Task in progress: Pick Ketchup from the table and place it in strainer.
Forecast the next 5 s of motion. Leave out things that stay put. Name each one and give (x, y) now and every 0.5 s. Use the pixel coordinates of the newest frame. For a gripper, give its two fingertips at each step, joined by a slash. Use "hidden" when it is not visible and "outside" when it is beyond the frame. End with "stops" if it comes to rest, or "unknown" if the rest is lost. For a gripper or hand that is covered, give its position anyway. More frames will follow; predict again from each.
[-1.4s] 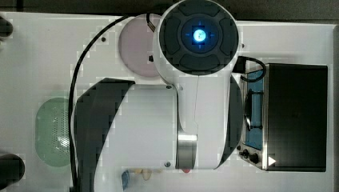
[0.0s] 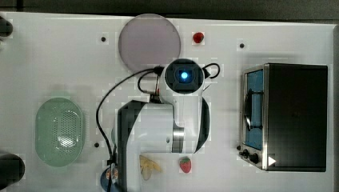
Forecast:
red ketchup bottle: (165, 106) (165, 106) (165, 106) hidden hidden (136, 118) (101, 123) (57, 133) (56, 131) (65, 128) (65, 128)
gripper: (187, 107)/(161, 104) (183, 100)/(160, 102) (180, 101)/(158, 104) (176, 106)/(161, 108) (180, 108)/(163, 110) (163, 99)/(142, 102) (107, 110)/(87, 111) (60, 128)/(41, 128) (58, 131)/(39, 129) (67, 130)/(41, 125) (75, 121)/(47, 113)

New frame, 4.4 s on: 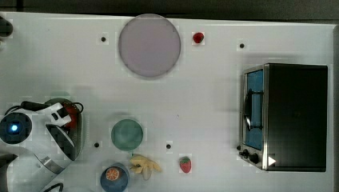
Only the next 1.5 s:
gripper: (66, 131)/(41, 127) (72, 123)/(45, 117) (95, 108)/(67, 91) (165, 107)/(141, 78)

